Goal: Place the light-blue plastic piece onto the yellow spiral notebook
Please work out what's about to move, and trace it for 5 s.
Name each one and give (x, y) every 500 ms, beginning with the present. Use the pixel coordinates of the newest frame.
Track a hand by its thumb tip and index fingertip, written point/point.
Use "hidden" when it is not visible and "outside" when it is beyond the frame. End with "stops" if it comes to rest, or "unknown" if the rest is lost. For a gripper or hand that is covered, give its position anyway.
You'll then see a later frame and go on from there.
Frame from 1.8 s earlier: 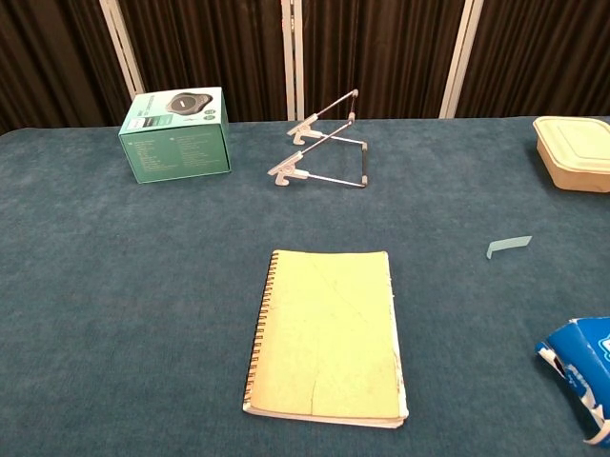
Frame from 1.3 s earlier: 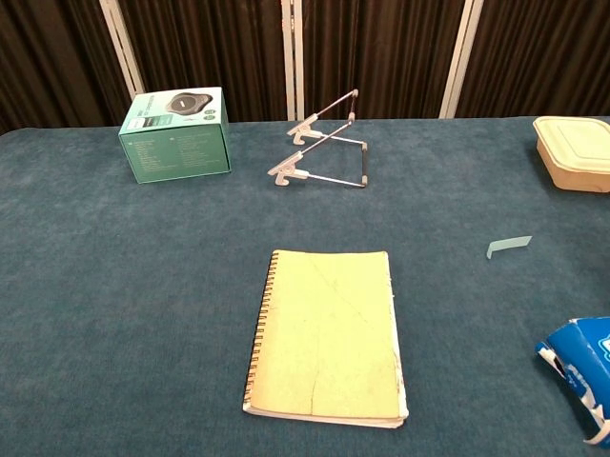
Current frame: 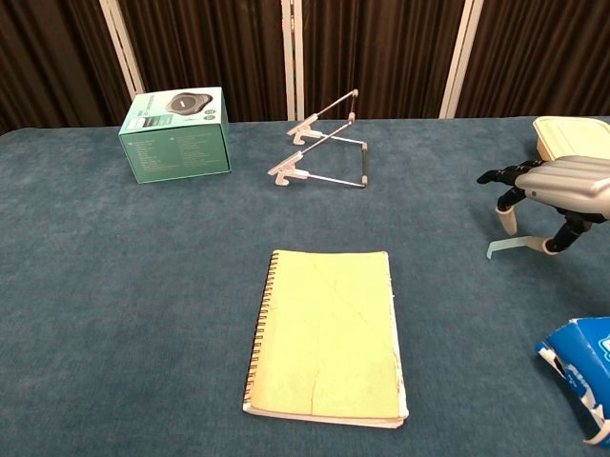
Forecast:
light-blue plastic strip: (508, 245) (507, 242) (475, 240) (399, 253) (344, 282) (333, 295) stops
right robot hand: (527, 242)/(512, 234) (520, 238)/(512, 233) (483, 229)/(479, 228) (405, 238)/(402, 238) (355, 267)/(323, 251) (392, 242)/(315, 186) outside outside outside outside outside
left robot hand: outside outside outside outside outside outside outside (139, 201)/(192, 193) (246, 240)/(283, 270) (274, 270)/(307, 300) (295, 287)/(326, 315)

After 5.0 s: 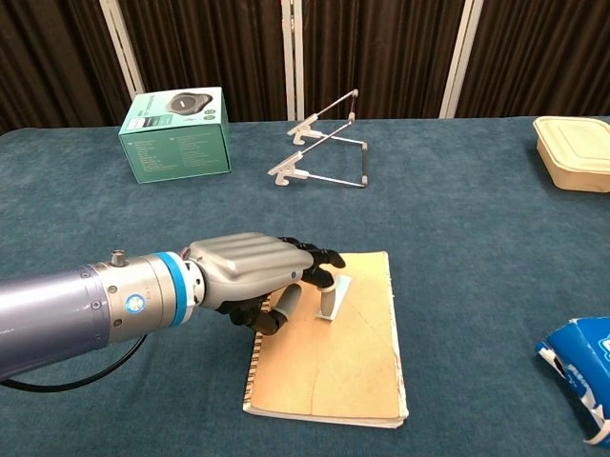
light-blue plastic strip: (335, 298) (331, 306) stops
left robot hand: (295, 287)/(326, 315) (289, 289)/(317, 320) (284, 291)/(312, 322) (281, 296)/(307, 327) (283, 292)/(308, 324) (286, 299)/(311, 331) (294, 300)/(319, 332) (295, 296)/(321, 328) (291, 296)/(317, 329) (269, 264)/(300, 294) (152, 205)/(185, 165)

